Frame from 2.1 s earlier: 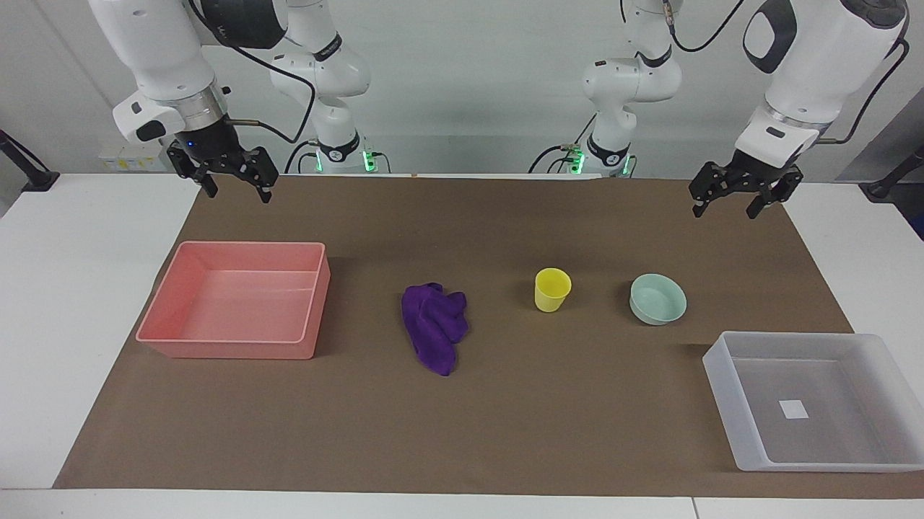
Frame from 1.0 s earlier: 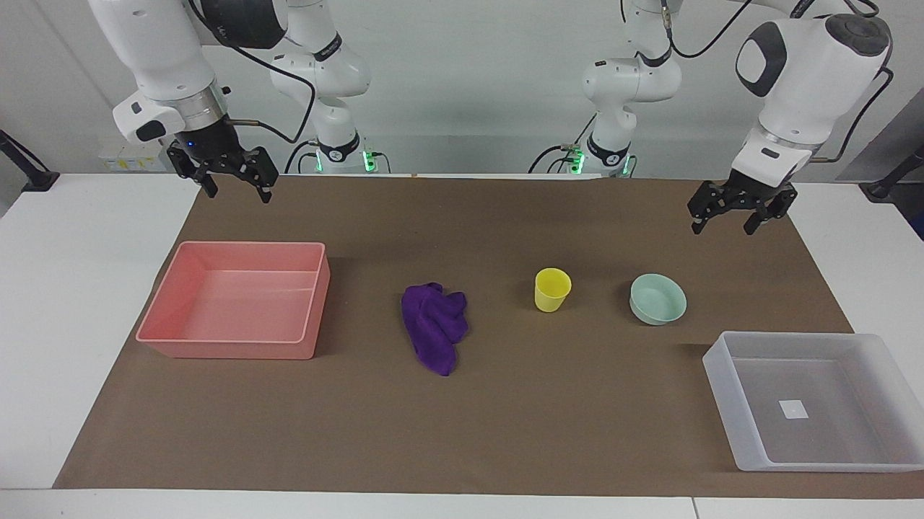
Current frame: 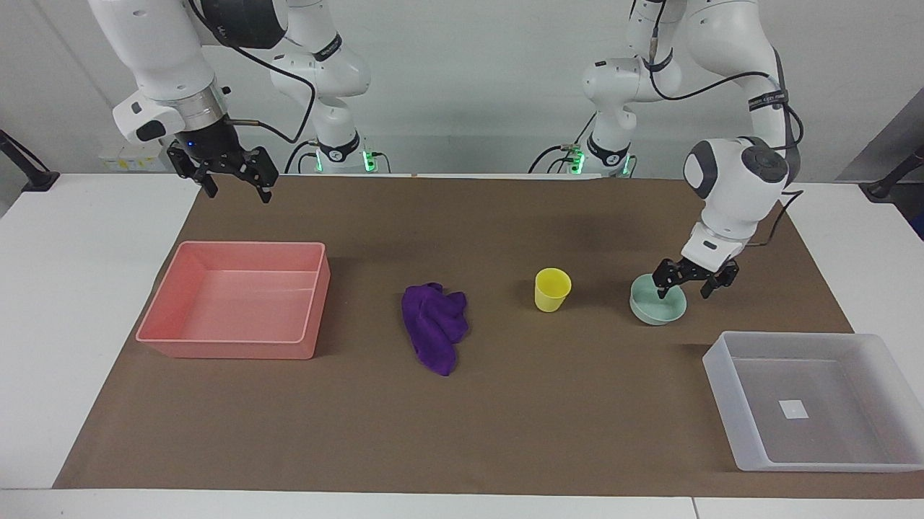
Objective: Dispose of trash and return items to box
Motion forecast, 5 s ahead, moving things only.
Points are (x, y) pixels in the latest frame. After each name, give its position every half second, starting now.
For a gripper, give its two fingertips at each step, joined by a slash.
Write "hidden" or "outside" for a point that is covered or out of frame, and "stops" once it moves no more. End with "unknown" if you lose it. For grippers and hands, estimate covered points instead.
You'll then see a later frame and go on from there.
purple cloth: (435, 326) (435, 326) (435, 326) (435, 326) (435, 326) (435, 326) (435, 327) (434, 329) (422, 322) (388, 297) (327, 278)
pale green bowl: (657, 298) (657, 298) (657, 305) (684, 303) (745, 329) (808, 378) (824, 407) (821, 413) (820, 417) (819, 424) (820, 425)
robot's left gripper: (664, 297)/(704, 297) (662, 313)/(699, 312) (677, 315)/(683, 314) (711, 298)/(713, 298) (757, 324)/(759, 324) (844, 380)/(845, 380) (848, 403)/(850, 402) (846, 409)/(847, 409) (842, 411)/(862, 405) (819, 380)/(853, 372) (716, 305)/(757, 303)
robot's right gripper: (216, 193)/(265, 199) (216, 193)/(265, 199) (227, 206)/(278, 210) (307, 244)/(356, 244) (380, 295)/(425, 293) (403, 314)/(443, 312) (411, 311)/(450, 308) (419, 314)/(438, 312) (414, 307)/(417, 307) (377, 269)/(380, 269) (316, 251)/(319, 251)

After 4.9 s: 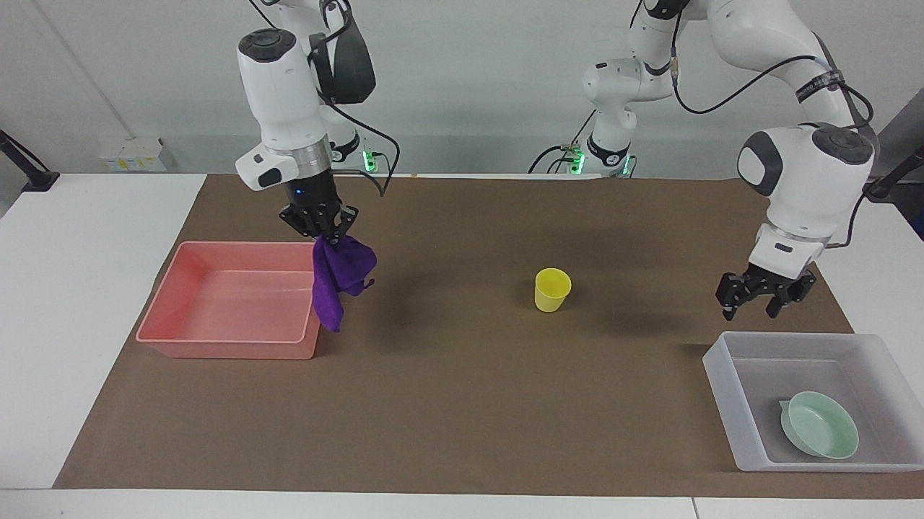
purple cloth: (339, 278) (252, 275) (225, 286) (240, 308) (255, 311) (261, 310) stops
yellow cup: (552, 290) (552, 290) (552, 290) (553, 289) (577, 288) (671, 304) (764, 337) (842, 397) (854, 413) (841, 416) (836, 422)
robot's left gripper: (730, 316)/(770, 313) (627, 281)/(664, 281) (562, 285)/(596, 285) (552, 297)/(567, 298) (578, 290)/(579, 290) (683, 304)/(685, 304) (789, 336)/(791, 335) (860, 395)/(862, 394) (863, 412)/(864, 411) (845, 414)/(847, 413) (842, 415)/(856, 403)
robot's right gripper: (327, 252)/(331, 252) (240, 248)/(244, 249) (205, 263)/(209, 264) (235, 288)/(238, 289) (252, 297)/(256, 297) (226, 290)/(261, 295) (207, 251)/(253, 256) (196, 217)/(245, 221) (176, 189)/(227, 195) (187, 191)/(238, 196) (187, 193)/(237, 198)

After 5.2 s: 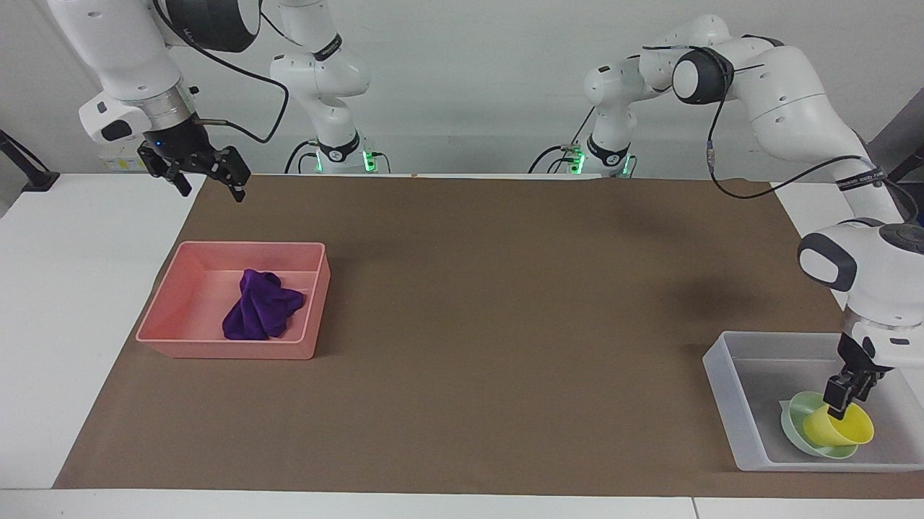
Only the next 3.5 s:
robot's left gripper: (841, 415)/(863, 397) (792, 354)/(839, 345) (710, 273)/(763, 274) (695, 220)/(749, 225) (709, 200)/(763, 205) stops

